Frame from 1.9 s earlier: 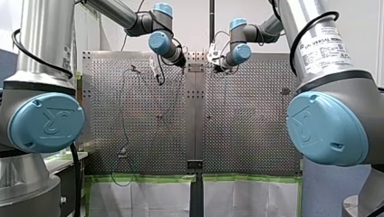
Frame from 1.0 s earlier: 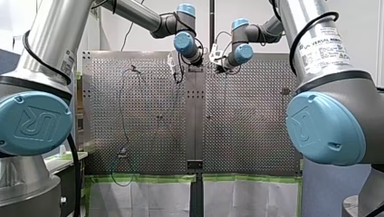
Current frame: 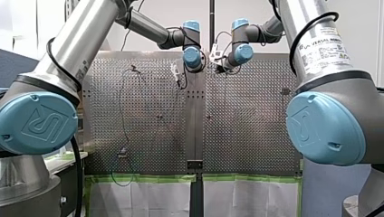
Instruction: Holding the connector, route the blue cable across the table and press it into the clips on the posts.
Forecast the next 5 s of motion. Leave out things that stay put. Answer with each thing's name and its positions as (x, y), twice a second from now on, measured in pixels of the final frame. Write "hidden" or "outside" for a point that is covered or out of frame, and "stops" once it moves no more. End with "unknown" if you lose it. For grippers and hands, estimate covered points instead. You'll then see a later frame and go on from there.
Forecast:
robot's left gripper: (198, 66) (196, 65) (195, 68) (194, 77) (196, 86) (196, 92) (198, 102) (200, 108) (201, 111) (200, 117) (203, 120)
robot's right gripper: (218, 69) (219, 69) (219, 69) (218, 70) (219, 76) (221, 87) (222, 98) (229, 108) (230, 113) (233, 115) (235, 116)

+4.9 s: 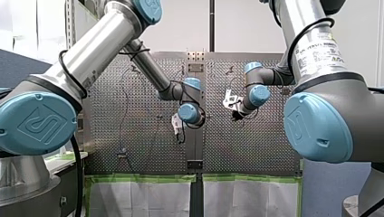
robot's left gripper: (202, 119) (200, 118) (197, 110) (195, 113) (199, 114) (204, 110) (213, 110) (219, 114) (222, 109) (224, 116) (227, 115)
robot's right gripper: (235, 116) (236, 118) (239, 112) (240, 110) (240, 113) (237, 111) (237, 112) (238, 114) (242, 109) stops

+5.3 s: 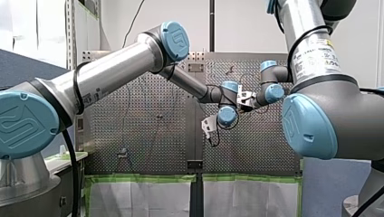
blue cable with connector: (168, 113) (168, 113) (168, 111) (169, 108) (170, 106) (171, 105) stops
robot's left gripper: (226, 120) (225, 120) (225, 113) (226, 99) (229, 87) (225, 78) (222, 73) (219, 75) (221, 78) (221, 81) (224, 75)
robot's right gripper: (241, 108) (242, 108) (242, 99) (243, 79) (246, 73) (245, 66) (244, 64) (248, 64) stops

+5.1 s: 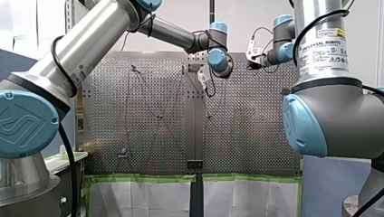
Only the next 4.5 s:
robot's left gripper: (226, 72) (224, 58) (215, 44) (212, 53) (212, 88) (211, 117) (205, 127) (197, 135) (189, 140) (189, 140)

